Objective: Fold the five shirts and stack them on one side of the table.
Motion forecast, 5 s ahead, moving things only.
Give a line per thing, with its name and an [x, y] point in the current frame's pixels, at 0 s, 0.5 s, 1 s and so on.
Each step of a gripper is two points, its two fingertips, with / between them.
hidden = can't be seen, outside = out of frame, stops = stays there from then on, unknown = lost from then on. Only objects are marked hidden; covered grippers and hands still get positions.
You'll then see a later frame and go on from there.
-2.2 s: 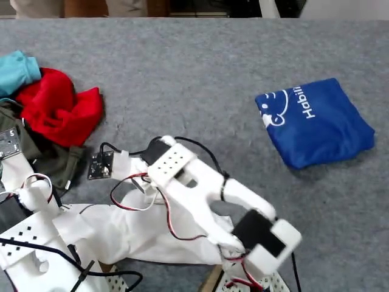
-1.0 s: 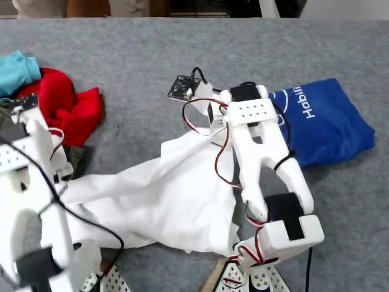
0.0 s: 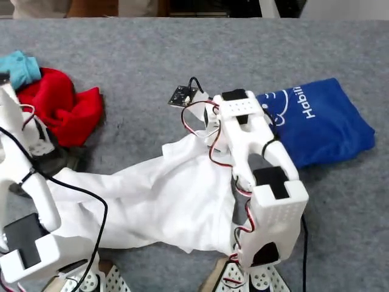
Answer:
white printed shirt: [153, 201] [153, 201] [153, 201] [153, 201] [153, 201] [153, 201] [153, 201] [153, 201] [153, 199] [150, 192] [147, 178]
left gripper: [41, 179]/[58, 170] [46, 187]/[72, 172] [48, 188]/[74, 173] [50, 189]/[77, 174] [53, 189]/[79, 175] [61, 185]/[80, 176] [62, 185]/[81, 176] [66, 186]/[80, 179] [66, 177]/[75, 173] [54, 153]/[61, 149] [40, 132]/[46, 129]
right gripper: [215, 148]/[221, 144] [215, 148]/[221, 144] [215, 148]/[221, 144] [215, 148]/[221, 144] [215, 148]/[221, 144] [215, 148]/[221, 144] [215, 148]/[221, 144] [215, 148]/[221, 144] [215, 148]/[221, 144] [217, 137]/[224, 133] [223, 110]/[231, 105]

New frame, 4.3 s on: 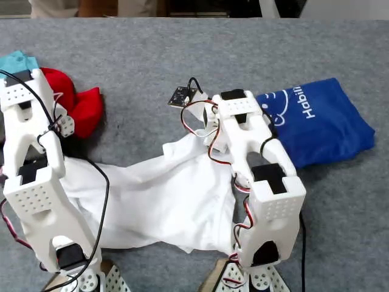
white printed shirt: [152, 197] [148, 183] [145, 169] [165, 109] [185, 114] [183, 146] [178, 140] [177, 147] stops
left gripper: [60, 161]/[67, 158] [46, 141]/[52, 137] [32, 120]/[38, 117] [16, 85]/[23, 86] [7, 107]/[15, 109] [26, 117]/[33, 119] [57, 104]/[65, 101] [86, 106]/[93, 102] [91, 105]/[97, 101] stops
right gripper: [215, 148]/[221, 144] [220, 121]/[228, 117] [226, 94]/[235, 89] [258, 35]/[274, 29] [302, 61]/[328, 55] [294, 74]/[321, 67] [243, 67]/[257, 62] [220, 86]/[229, 82] [225, 93]/[239, 86] [231, 84]/[249, 78] [232, 81]/[254, 79]

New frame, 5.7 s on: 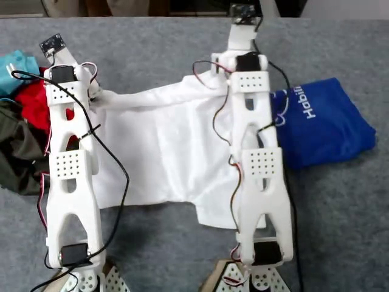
white printed shirt: [177, 149] [177, 149] [178, 148] [178, 147] [179, 143] [177, 129] [177, 108] [184, 100] [213, 152] [200, 145] [187, 138]
left gripper: [91, 104]/[97, 100] [91, 104]/[97, 100] [91, 104]/[97, 100] [91, 104]/[97, 100] [91, 104]/[97, 100] [81, 87]/[88, 83] [54, 61]/[61, 59] [23, 52]/[30, 54] [0, 109]/[6, 114] [24, 107]/[30, 109] [47, 105]/[54, 103]
right gripper: [222, 85]/[246, 86] [220, 87]/[242, 87] [223, 84]/[239, 84] [227, 80]/[236, 80] [230, 60]/[238, 60] [233, 24]/[242, 22] outside outside [369, 19]/[388, 21] [323, 27]/[338, 27] [277, 34]/[289, 32]

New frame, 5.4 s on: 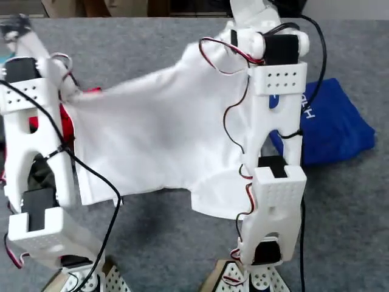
white printed shirt: [176, 133] [180, 148] [180, 155] [180, 156] [179, 159] stops
left gripper: [66, 103]/[74, 99] [74, 136]/[81, 133] [80, 157]/[87, 155] [80, 169]/[88, 166] [78, 178]/[85, 175] [76, 182]/[88, 180] [71, 182]/[89, 179] [64, 167]/[84, 161] [78, 161]/[94, 156] [84, 164]/[98, 161] [84, 164]/[98, 161]
right gripper: [240, 40]/[249, 36] [242, 74]/[250, 70] [239, 115]/[248, 111] [241, 156]/[248, 152] [243, 169]/[250, 164] [242, 172]/[253, 165] [240, 174]/[255, 164] [229, 164]/[244, 155] [220, 158]/[234, 149] [219, 166]/[232, 158] [219, 185]/[231, 177]

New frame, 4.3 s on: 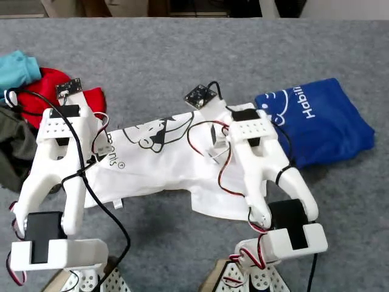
left gripper: [84, 164]/[98, 161] [84, 164]/[98, 161] [84, 164]/[98, 161] [84, 164]/[98, 161] [84, 169]/[98, 166] [83, 181]/[97, 180] [85, 179]/[99, 178] [87, 177]/[102, 175] [87, 186]/[100, 185] [86, 201]/[95, 202] [83, 176]/[92, 176]
right gripper: [218, 159]/[232, 151] [220, 177]/[232, 168] [218, 196]/[231, 188] [220, 204]/[233, 196] [225, 192]/[238, 185] [224, 202]/[237, 194] [219, 170]/[232, 163] [215, 139]/[228, 132] [212, 125]/[225, 119] [212, 124]/[222, 118] [211, 123]/[221, 117]

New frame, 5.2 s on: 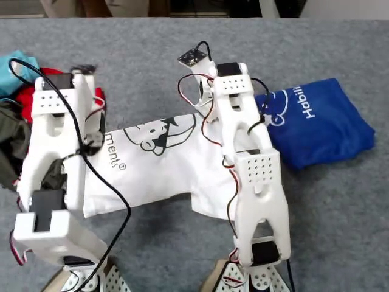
white printed shirt: [179, 164] [178, 163] [172, 158] stops
red shirt: [60, 108] [60, 108] [58, 106] [58, 106] [57, 105] [54, 104] [38, 103] [23, 102] [15, 103] [12, 106] [13, 108]
turquoise shirt: [16, 73] [16, 73] [16, 73] [16, 73] [15, 73] [14, 72] [11, 68] [7, 64] [4, 64] hidden [4, 64]
olive green shirt: [33, 153] [33, 153] [30, 151] [30, 150] [30, 150] [28, 149] [22, 151] [16, 153] [11, 155] [11, 161] [12, 164]
left gripper: [81, 156]/[91, 155] [80, 156]/[88, 154] [67, 134]/[75, 131] [71, 134]/[79, 131] [75, 133]/[84, 131] [73, 134]/[82, 132] [47, 137]/[55, 134] [20, 140]/[29, 135] [7, 146]/[15, 140] [36, 97]/[47, 89] [69, 119]/[81, 116]
right gripper: [211, 123]/[221, 117] [211, 123]/[221, 117] [211, 123]/[221, 117] [211, 123]/[220, 117] [210, 122]/[220, 117] [210, 122]/[220, 117] [210, 122]/[220, 117] [210, 122]/[220, 117] [210, 122]/[220, 117] [211, 117]/[221, 112] [218, 103]/[228, 97]

